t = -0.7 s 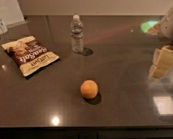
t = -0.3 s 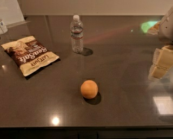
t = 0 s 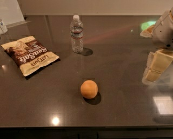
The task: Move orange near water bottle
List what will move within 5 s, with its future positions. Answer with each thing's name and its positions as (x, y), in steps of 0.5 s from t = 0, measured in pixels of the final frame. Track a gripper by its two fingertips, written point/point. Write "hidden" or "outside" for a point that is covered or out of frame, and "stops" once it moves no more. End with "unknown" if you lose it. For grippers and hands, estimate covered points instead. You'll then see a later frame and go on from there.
orange: (89, 89) (89, 89) (89, 89) (89, 89) (89, 89) (89, 89) (90, 87) (91, 82) (92, 69) (92, 56) (91, 52)
robot gripper: (146, 83)/(141, 35) (129, 92)/(123, 45) (113, 98)/(108, 53) (101, 103)/(97, 58) (94, 108)/(91, 62) (91, 107)/(88, 68) (89, 100)/(87, 74) (89, 90)/(88, 74) (89, 77)/(89, 62) (90, 64)/(91, 51) (89, 58)/(91, 46)

